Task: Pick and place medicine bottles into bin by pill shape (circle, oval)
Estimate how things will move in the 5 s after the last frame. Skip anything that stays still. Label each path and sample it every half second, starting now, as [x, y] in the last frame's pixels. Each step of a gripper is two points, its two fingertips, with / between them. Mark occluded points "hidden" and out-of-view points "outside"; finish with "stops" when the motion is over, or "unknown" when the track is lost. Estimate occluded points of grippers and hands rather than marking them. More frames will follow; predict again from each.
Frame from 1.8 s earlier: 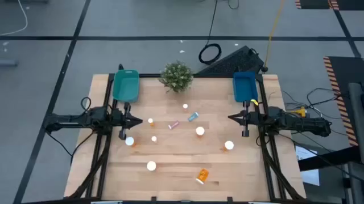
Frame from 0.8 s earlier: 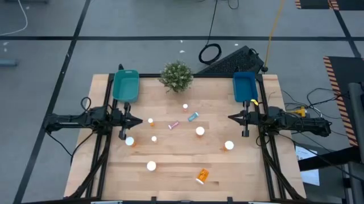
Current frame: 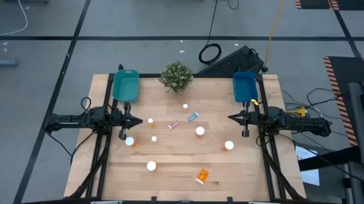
robot's left gripper: [143, 121]/[143, 122] [143, 121]/[143, 122] [143, 121]/[143, 122] [143, 121]/[143, 122] [143, 121]/[143, 122] [142, 120]/[142, 121] [142, 117]/[141, 118] [134, 110]/[134, 111] [138, 106]/[138, 107] [144, 107]/[144, 108] [145, 107]/[145, 108]
robot's right gripper: [227, 118]/[227, 118] [227, 118]/[227, 118] [227, 118]/[227, 118] [227, 118]/[227, 118] [227, 118]/[227, 118] [227, 118]/[227, 118] [227, 118]/[227, 118] [227, 118]/[227, 118] [227, 119]/[227, 119] [228, 117]/[228, 117] [228, 107]/[228, 107]

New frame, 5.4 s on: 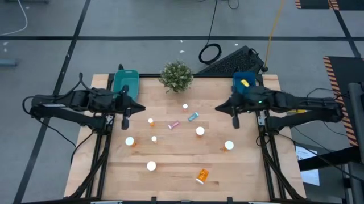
robot's left gripper: [146, 108]/[146, 109] [152, 112]/[152, 114] [152, 119]/[152, 121] [148, 116]/[148, 126] [150, 117]/[149, 126] [151, 116]/[150, 124] stops

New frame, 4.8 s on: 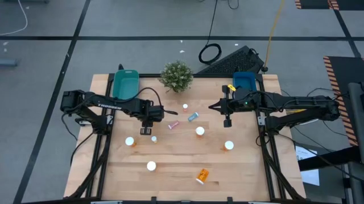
small orange pill bottle: hidden hidden hidden [142, 103] [134, 92] [131, 80] hidden hidden hidden hidden hidden
robot's left gripper: [151, 118]/[151, 122] [149, 118]/[148, 122] [150, 112]/[149, 116] [144, 101]/[144, 105] [131, 87]/[132, 92] [128, 76]/[130, 80] [127, 72]/[129, 75] [129, 72]/[131, 75] [130, 74]/[133, 77] [131, 77]/[134, 80] [131, 77]/[134, 80]

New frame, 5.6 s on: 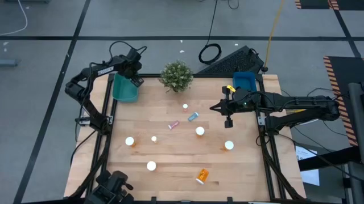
robot's left gripper: [129, 75]/[134, 80] [130, 71]/[135, 76] [145, 81]/[149, 86] [158, 93]/[161, 99] [166, 99]/[169, 105] [174, 98]/[177, 104] [179, 99]/[181, 106] [181, 99]/[183, 108] [183, 98]/[184, 110] stops
robot's right gripper: [210, 108]/[210, 108] [210, 108]/[210, 108] [210, 108]/[210, 108] [200, 107]/[200, 106] [196, 108]/[196, 105] [197, 107]/[197, 104] [201, 110]/[201, 107] [203, 112]/[203, 109] [203, 111]/[203, 108] [208, 111]/[208, 108] [210, 110]/[210, 107]

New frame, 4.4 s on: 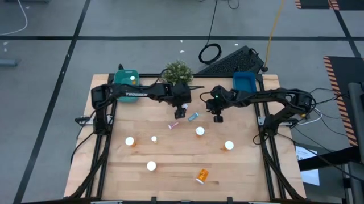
small pink pill bottle: [185, 108] [185, 108] [185, 108] [185, 108] [185, 108] [185, 108] hidden hidden [168, 101] [151, 86] hidden
robot's left gripper: [184, 99]/[185, 109] [185, 100]/[186, 109] [184, 101]/[185, 109] [184, 102]/[185, 110] [185, 103]/[186, 111] [184, 103]/[186, 111] [184, 104]/[185, 108] [183, 103]/[183, 107] [171, 99]/[171, 104] [149, 82]/[151, 87] [132, 68]/[135, 71]

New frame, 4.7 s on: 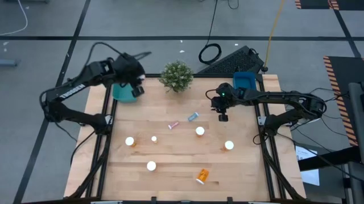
robot's left gripper: [140, 74]/[142, 78] [128, 67]/[130, 70] [126, 70]/[129, 72] [122, 65]/[126, 67] [125, 65]/[129, 66] [124, 73]/[128, 73] [124, 76]/[128, 76] stops
robot's right gripper: [211, 109]/[211, 107] [210, 105]/[210, 102] [212, 103]/[212, 101] [211, 102]/[211, 99] [211, 102]/[211, 99] [210, 95]/[210, 92] [210, 93]/[210, 91] [211, 95]/[211, 92] stops

